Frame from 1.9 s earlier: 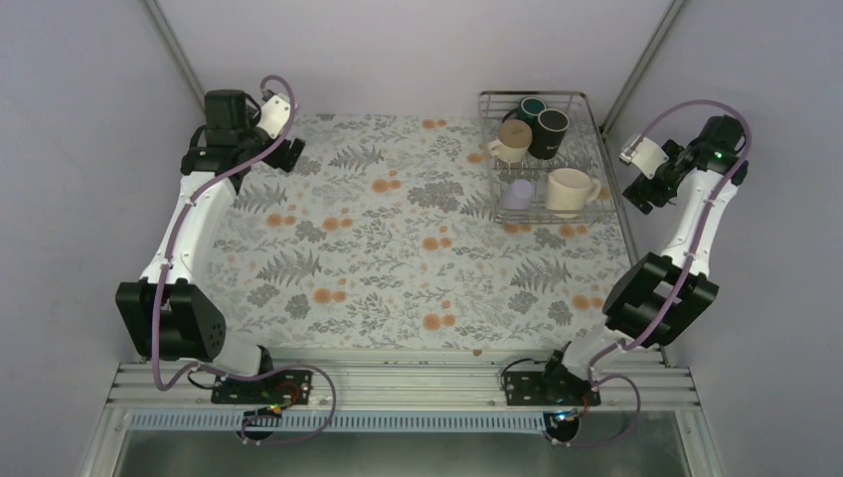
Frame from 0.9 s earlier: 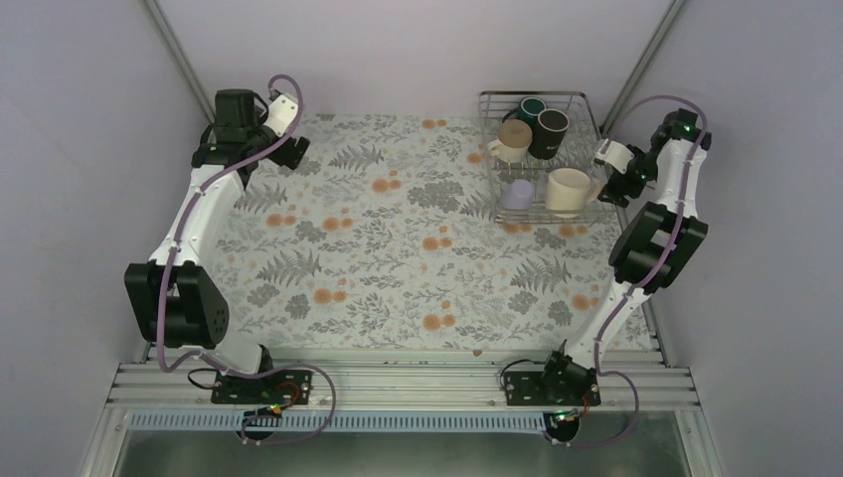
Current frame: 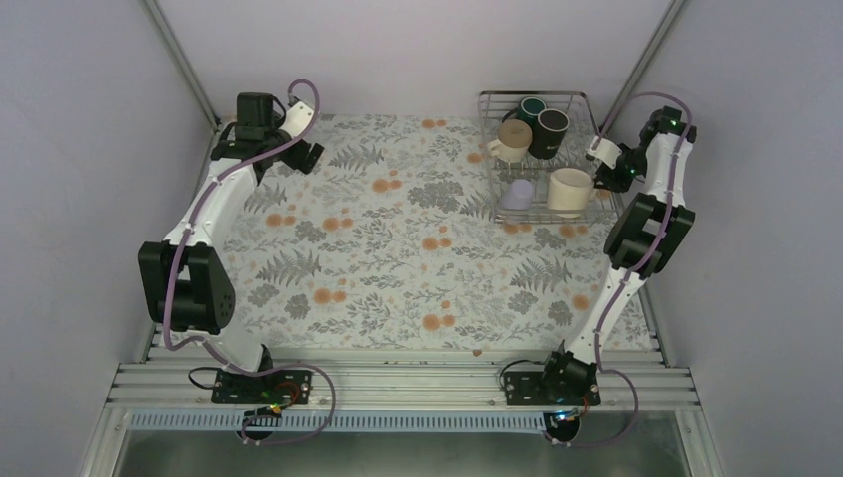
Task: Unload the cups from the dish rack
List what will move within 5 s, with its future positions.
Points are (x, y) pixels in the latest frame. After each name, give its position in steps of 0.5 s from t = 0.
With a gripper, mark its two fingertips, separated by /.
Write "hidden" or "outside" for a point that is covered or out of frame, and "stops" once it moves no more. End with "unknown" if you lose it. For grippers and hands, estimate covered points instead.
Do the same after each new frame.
large cream mug: (570, 190) (568, 187) (574, 177) hidden hidden hidden (433, 167) (411, 173) (402, 177) stops
robot's left gripper: (289, 124)/(322, 149) (319, 125)/(348, 155) (340, 111)/(368, 144) (334, 90)/(368, 120) (220, 70)/(264, 91) (151, 87)/(201, 103) (112, 98)/(165, 111) (103, 112)/(156, 124) (116, 115)/(169, 128) (192, 98)/(240, 117) (235, 108)/(277, 129)
robot's right gripper: (592, 186)/(597, 175) (592, 180)/(595, 175) (603, 165)/(607, 159) (566, 146)/(569, 139) (479, 154)/(479, 146) (439, 163)/(435, 158) (420, 160)/(415, 156) (398, 173)/(382, 163) (393, 168)/(375, 141) (545, 119)/(583, 89) (505, 196)/(531, 176)

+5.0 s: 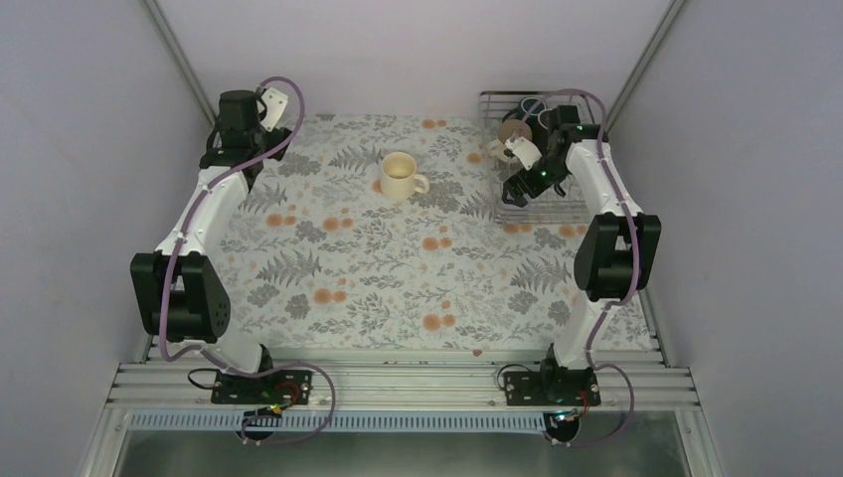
lavender cup: hidden hidden (515, 195) (505, 145) (490, 133) (478, 142) (466, 149) (455, 140) (302, 120) (246, 151) (252, 179)
robot's left gripper: (237, 109)/(278, 130) (245, 110)/(286, 131) (285, 109)/(323, 134) (371, 99)/(400, 139) (428, 125)/(442, 165) (445, 118)/(460, 160) (459, 121)/(465, 135) (448, 123)/(449, 125) (253, 61)/(254, 63) (247, 159)/(248, 160) (247, 167)/(249, 175)
robot's right gripper: (504, 201)/(530, 181) (506, 200)/(527, 183) (513, 187)/(530, 176) (521, 126)/(534, 116) (508, 125)/(510, 120) (497, 133)/(499, 129) (487, 143)/(487, 138) (497, 136)/(523, 117) (542, 117)/(579, 94) (536, 137)/(570, 117) (546, 144)/(580, 127)

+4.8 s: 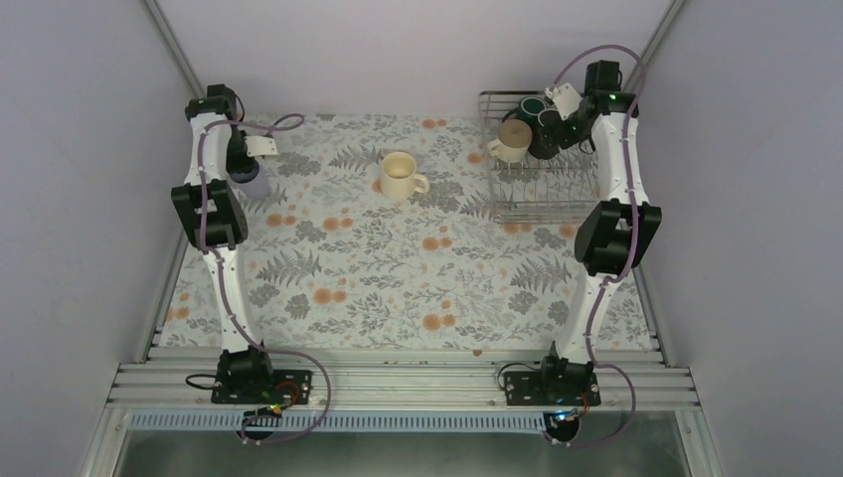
black mug: (548, 134) (548, 134) (548, 134) (548, 134) (548, 134) (548, 134) (548, 134) (548, 134) (549, 141) (553, 166) (556, 183)
wire dish rack: (544, 157) (544, 157) (544, 157) (544, 157) (544, 157) (544, 157) (544, 157) (544, 157) (545, 164) (549, 190) (552, 208)
dark green mug: (526, 115) (526, 115) (526, 115) (526, 115) (526, 115) (526, 115) (526, 115) (526, 115) (527, 121) (530, 145) (532, 161)
beige mug with brown base: (511, 141) (511, 141) (511, 141) (511, 141) (511, 141) (511, 141) (511, 141) (511, 141) (512, 147) (514, 172) (515, 190)
robot's left gripper: (248, 170)/(248, 171) (257, 148)/(263, 179) (244, 89)/(254, 131) (307, 48)/(337, 93) (342, 77)/(373, 115) (340, 77)/(372, 114) (342, 80)/(374, 117) (336, 92)/(368, 132) (330, 103)/(362, 144) (331, 113)/(362, 154) (331, 114)/(362, 156)
robot's right gripper: (544, 144)/(578, 125) (544, 147)/(577, 130) (556, 144)/(591, 129) (562, 137)/(597, 123) (537, 135)/(567, 123) (533, 127)/(564, 117) (558, 128)/(580, 119) (555, 200)/(555, 199) (545, 212)/(545, 212) (547, 252)/(547, 252) (545, 243)/(560, 228)

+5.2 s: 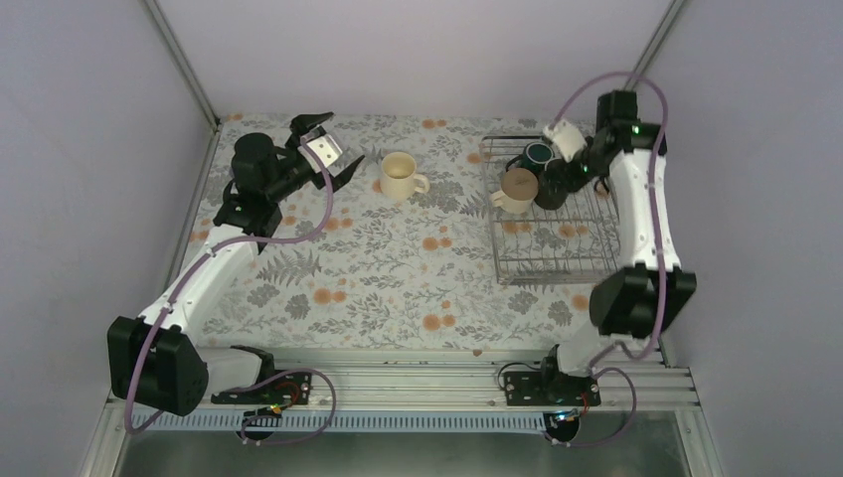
robot's left gripper: (332, 115)/(362, 156) (332, 117)/(361, 157) (334, 119)/(362, 160) (334, 121)/(362, 161) (336, 124)/(363, 162) (337, 124)/(364, 163) (340, 127)/(366, 166) (341, 130)/(367, 169) (341, 130)/(367, 169) (342, 136)/(366, 175) (342, 137)/(366, 176)
robot's right gripper: (541, 189)/(573, 164) (539, 174)/(569, 162) (550, 174)/(582, 163) (592, 164)/(597, 162) (584, 156)/(584, 156) (566, 160)/(567, 159) (571, 183)/(572, 183) (606, 169)/(630, 158) (602, 216)/(614, 200) (597, 209)/(606, 191) (574, 200)/(581, 184)

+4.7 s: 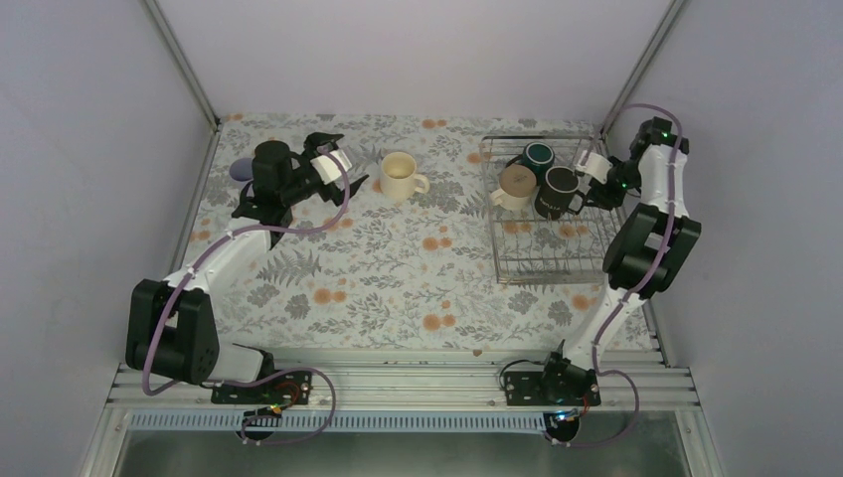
black mug: (558, 192) (557, 190) (561, 173) (552, 115) (495, 95) (449, 122) (442, 133) (437, 135) (421, 129) (379, 112) (328, 134)
robot's left gripper: (342, 136)/(366, 175) (341, 137)/(365, 176) (344, 135)/(368, 174) (369, 109)/(395, 147) (378, 93)/(408, 130) (395, 98)/(421, 137) (398, 98)/(422, 131) (419, 121)/(420, 123) (416, 125)/(417, 127) (359, 96)/(360, 98) (297, 92)/(298, 94)
robot's right gripper: (584, 204)/(592, 185) (572, 202)/(577, 190) (577, 191)/(579, 187) (567, 133)/(569, 129) (519, 105)/(520, 105) (459, 144)/(459, 144) (450, 156)/(451, 157) (446, 156)/(446, 159) (453, 161)/(467, 152) (499, 167)/(527, 146) (524, 174)/(553, 146)

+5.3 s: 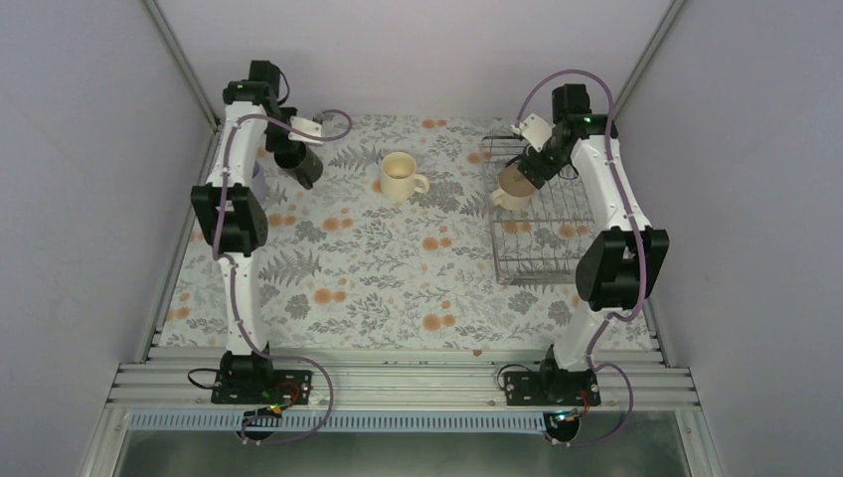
robot's left gripper: (299, 143)/(299, 144) (309, 158)/(309, 160) (310, 138)/(305, 157) (329, 62)/(335, 108) (330, 61)/(357, 102) (330, 63)/(361, 102) (337, 64)/(367, 104) (341, 73)/(369, 112) (343, 77)/(370, 116) stops
robot's right gripper: (527, 177)/(556, 149) (515, 195)/(543, 170) (513, 197)/(537, 169) (515, 205)/(517, 177) (503, 214)/(496, 186) (500, 211)/(494, 194) (498, 202)/(492, 180) (506, 171)/(502, 149) (518, 168)/(513, 130) (522, 195)/(514, 162) (509, 199)/(500, 168)

